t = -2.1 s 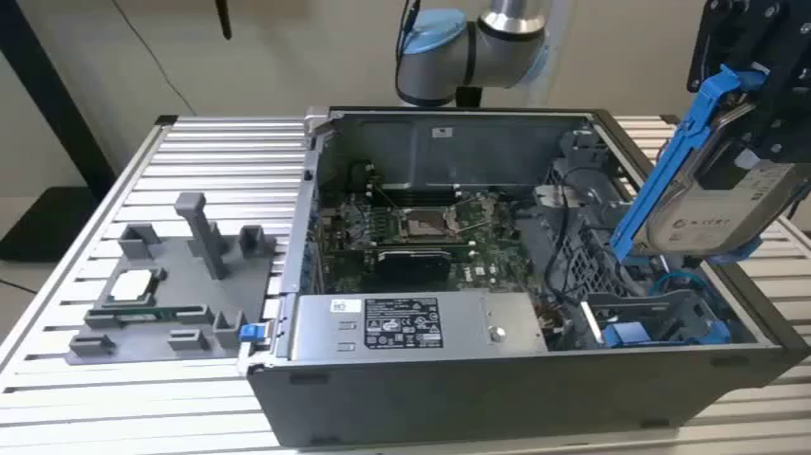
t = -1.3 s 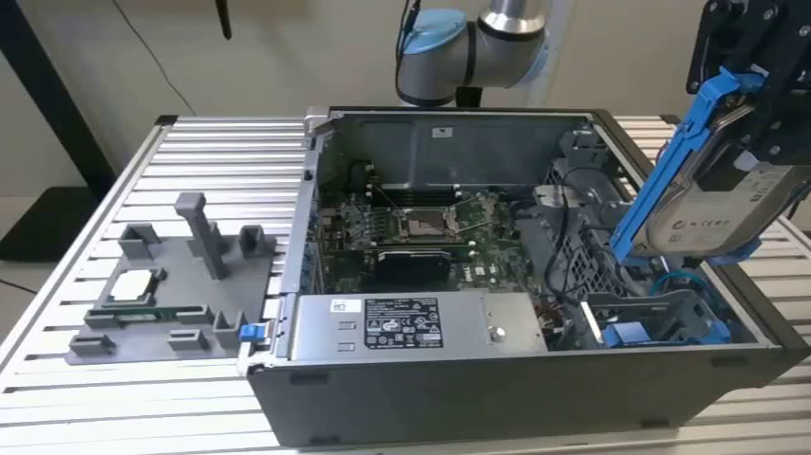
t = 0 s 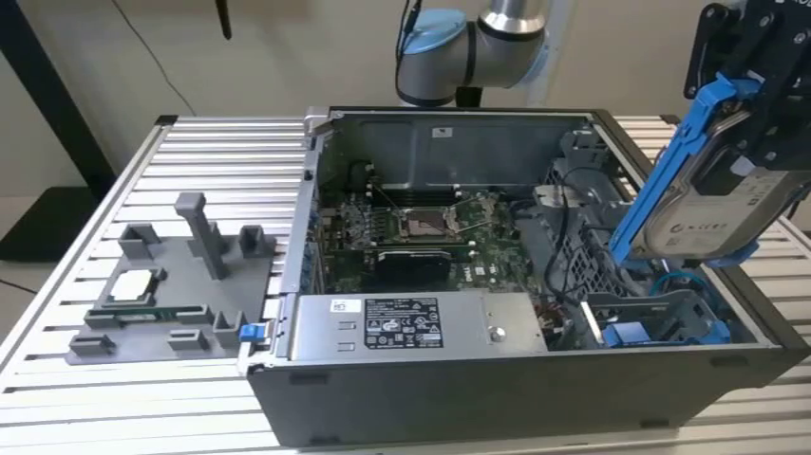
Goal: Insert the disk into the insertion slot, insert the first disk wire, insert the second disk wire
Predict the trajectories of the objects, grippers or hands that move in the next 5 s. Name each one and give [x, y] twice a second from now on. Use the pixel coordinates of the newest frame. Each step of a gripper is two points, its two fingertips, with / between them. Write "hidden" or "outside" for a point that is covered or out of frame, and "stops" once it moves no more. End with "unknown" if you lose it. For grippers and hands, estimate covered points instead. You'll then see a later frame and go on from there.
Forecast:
hard disk in blue caddy: [730, 178] [729, 180] [727, 183] [725, 186] [723, 189] [721, 192] [718, 195] [716, 198] [714, 202] [711, 206] [709, 209]
gripper: [701, 178]/[701, 178] [699, 180]/[699, 180] [698, 181]/[698, 181] [696, 186]/[696, 186] [694, 191]/[694, 191] [692, 194]/[692, 194] [690, 197]/[690, 197] [689, 198]/[689, 198] [688, 201]/[688, 201] [684, 207]/[684, 207] [682, 210]/[682, 210]

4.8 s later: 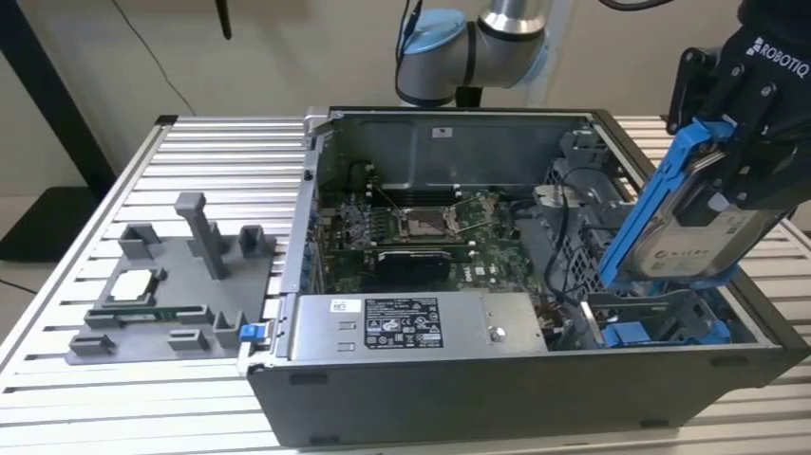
hard disk in blue caddy: [710, 209] [708, 210] [707, 212] [706, 214] [703, 218] [700, 223] [697, 227] [695, 230] [693, 234] [692, 239] [691, 244]
gripper: [683, 209]/[683, 209] [681, 211]/[681, 211] [680, 213]/[680, 213] [679, 214]/[679, 214] [677, 217]/[677, 217] [674, 223]/[674, 223] [670, 228]/[670, 228] [667, 232]/[667, 232] [668, 236]/[668, 236] [669, 244]/[669, 244] [666, 245]/[666, 245]

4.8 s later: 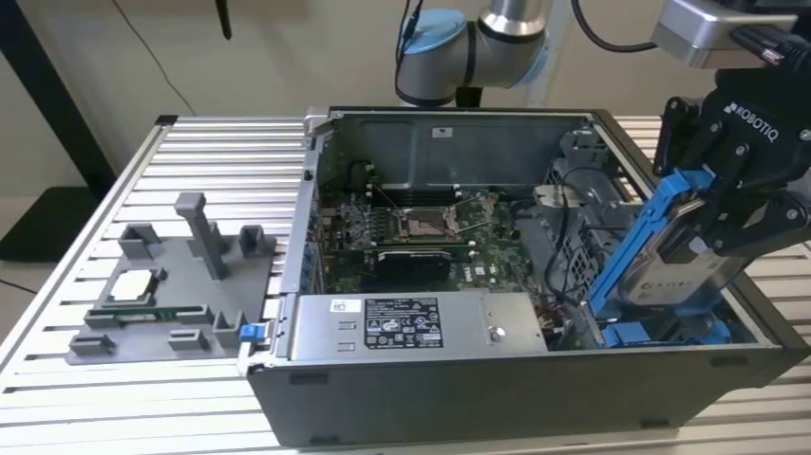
hard disk in blue caddy: [692, 243] [691, 246] [690, 249] [689, 252] [687, 255] [683, 261] [678, 267] [672, 273] [670, 280] stops
gripper: [667, 246]/[667, 246] [666, 244]/[666, 244] [670, 249]/[670, 249] [668, 253]/[668, 253] [666, 257]/[666, 257] [662, 263]/[662, 263] [657, 271]/[657, 271] [653, 276]/[653, 276] [637, 229]/[691, 311] [639, 225]/[693, 308] [655, 274]/[655, 274]

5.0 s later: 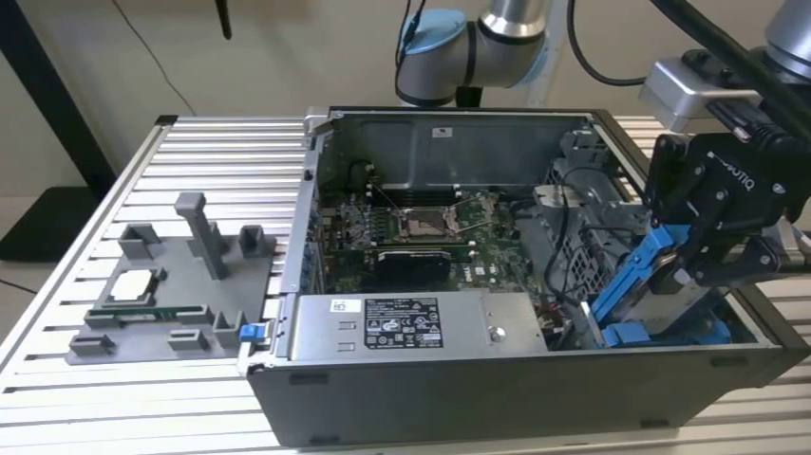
hard disk in blue caddy: [670, 284] [668, 282] [665, 282] [662, 285] [660, 287] [640, 321] [629, 341] stops
gripper: [655, 274]/[655, 274] [654, 272]/[654, 272] [651, 267]/[651, 267] [647, 273]/[647, 273] [644, 275]/[645, 276] [630, 228]/[678, 310] [635, 217]/[686, 300] [636, 209]/[686, 291] [635, 202]/[685, 282] [635, 194]/[684, 270] [635, 188]/[683, 263]

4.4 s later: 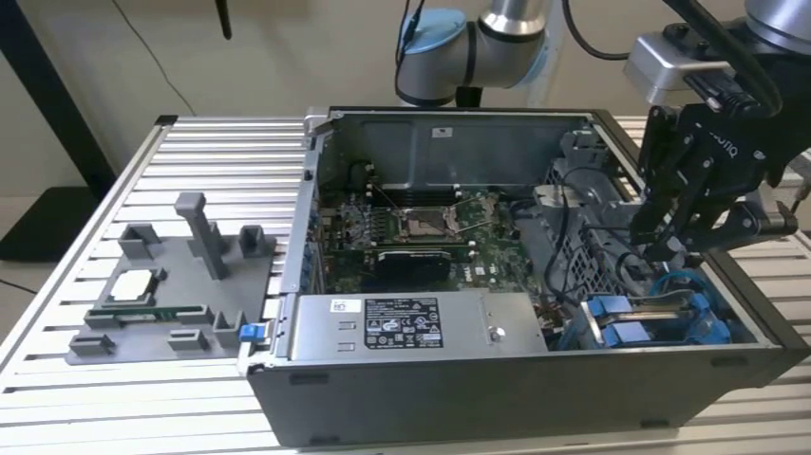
gripper: [635, 196]/[684, 273] [635, 189]/[684, 264] [633, 189]/[681, 262] [631, 190]/[680, 263] [631, 190]/[679, 263] [629, 191]/[678, 264] [629, 191]/[676, 264] [628, 191]/[676, 264] [644, 234]/[644, 234] stops

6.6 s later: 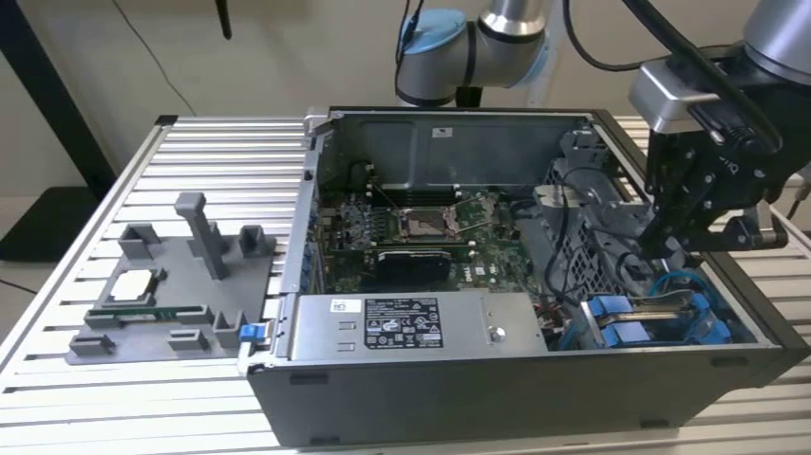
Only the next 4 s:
black disk wire: [599, 229] [601, 230] [603, 230] [604, 231] [606, 233] [608, 234] [610, 235] stops
gripper: [654, 247]/[654, 247] [658, 252]/[658, 252] [661, 256]/[661, 256] [664, 260]/[664, 260] [668, 265]/[668, 265] [672, 270]/[672, 270] [676, 275]/[676, 275] [680, 280]/[680, 280] [684, 285]/[684, 285]

